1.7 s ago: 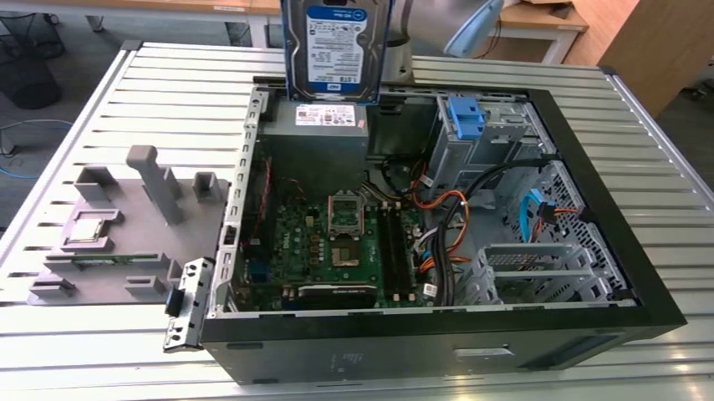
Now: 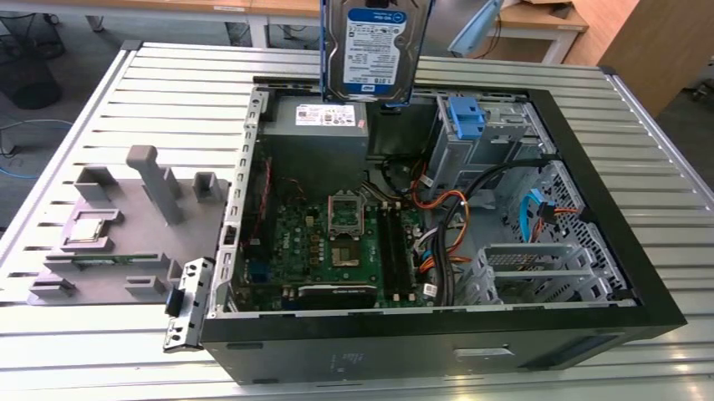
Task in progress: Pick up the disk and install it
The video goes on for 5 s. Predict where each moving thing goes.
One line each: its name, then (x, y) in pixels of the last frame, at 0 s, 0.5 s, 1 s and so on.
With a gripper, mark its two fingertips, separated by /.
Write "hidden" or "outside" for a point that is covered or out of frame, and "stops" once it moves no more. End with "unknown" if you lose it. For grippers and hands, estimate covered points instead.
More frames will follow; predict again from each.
hard drive in blue caddy: (375, 39) (376, 42) (377, 45) (377, 48) (379, 51) (382, 55) (389, 58) (396, 62) (401, 65) (406, 70) (410, 75)
gripper: outside/(368, 8) outside/(368, 9) outside/(369, 12) (368, 2)/(370, 16) (370, 7)/(372, 22) (373, 11)/(375, 26) (380, 13)/(383, 28) (388, 16)/(391, 31) (393, 20)/(396, 35) (397, 24)/(401, 40) (402, 29)/(405, 45)

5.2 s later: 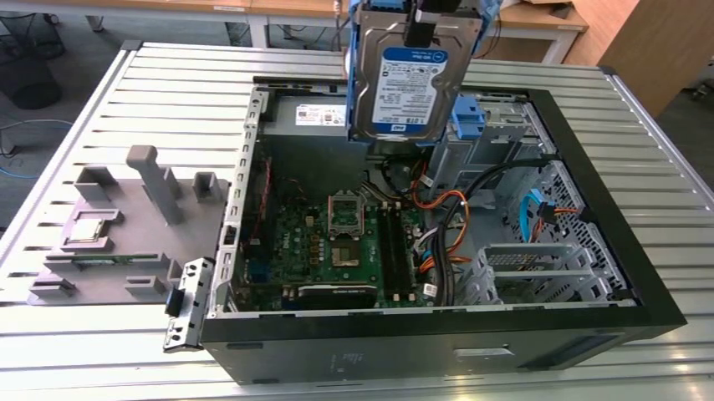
hard drive in blue caddy: (412, 77) (416, 81) (421, 87) (426, 91) (431, 96) (436, 101) (441, 106) (446, 113) (453, 118) (458, 124) (463, 130)
gripper: (404, 31)/(408, 47) (409, 35)/(413, 52) (414, 40)/(418, 58) (419, 45)/(423, 63) (424, 50)/(429, 68) (430, 55)/(435, 74) (435, 60)/(441, 80) (441, 66)/(446, 86) (447, 72)/(453, 92) (453, 77)/(459, 99) (459, 83)/(465, 105)

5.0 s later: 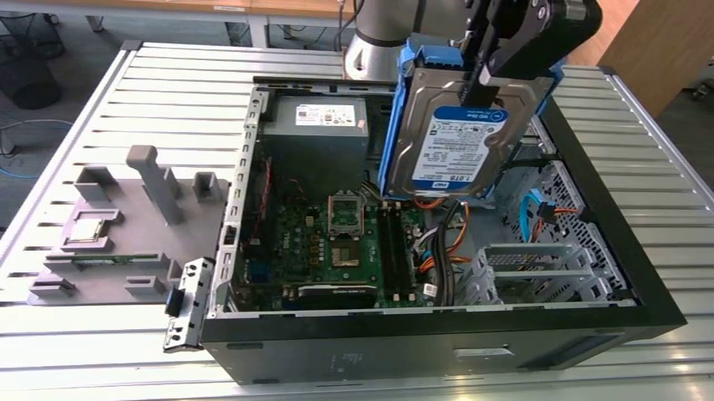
hard drive in blue caddy: (463, 130) (469, 137) (474, 142) (479, 146) (481, 149) (485, 151) (490, 155) (496, 160) (500, 165) (503, 170) (508, 173)
gripper: (459, 83)/(465, 105) (465, 89)/(472, 112) (470, 94)/(477, 117) (474, 98)/(482, 122) (478, 101)/(485, 125) (482, 104)/(490, 129) (490, 107)/(498, 132) (494, 113)/(503, 139) (498, 118)/(507, 144) (501, 123)/(510, 149) (506, 127)/(516, 154)

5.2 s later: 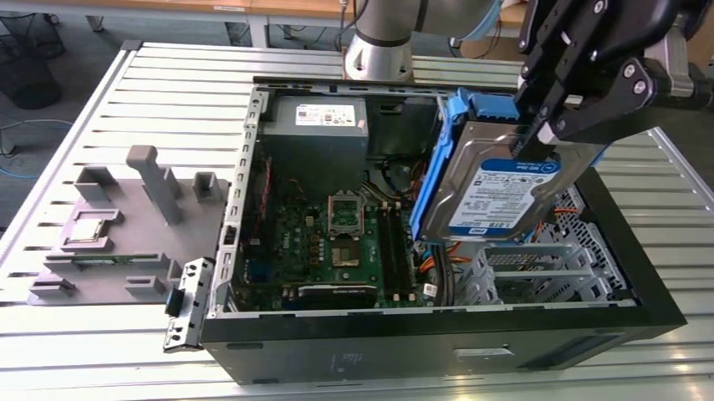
hard drive in blue caddy: (510, 175) (518, 178) (526, 181) (534, 185) (545, 187) (556, 189) (568, 190) (580, 192) (590, 193) (597, 194) (600, 192)
gripper: (509, 129)/(519, 155) (518, 132)/(528, 159) (528, 136)/(538, 163) (538, 138)/(550, 165) (551, 140)/(563, 167) (565, 141)/(578, 168) (579, 143)/(593, 170) (594, 144)/(609, 171) (607, 145)/(623, 173) (616, 146)/(632, 173) (621, 146)/(636, 173)

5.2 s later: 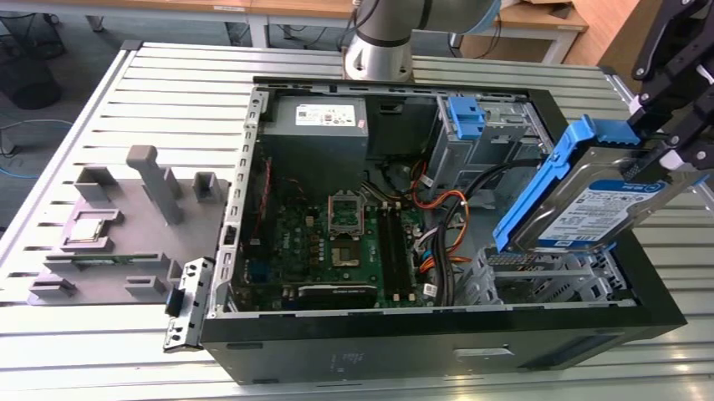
hard drive in blue caddy: (601, 192) (599, 194) (598, 196) (597, 197) (596, 198) (596, 198) (594, 200) (592, 202) (591, 204) stops
gripper: (620, 144)/(635, 171) (618, 146)/(633, 173) (615, 150)/(630, 177) (615, 150)/(630, 177) (614, 152)/(628, 179) (613, 153)/(627, 180) (611, 156)/(625, 182) (610, 158)/(624, 184) (610, 160)/(624, 187) (607, 163)/(621, 190) (606, 165)/(620, 192)

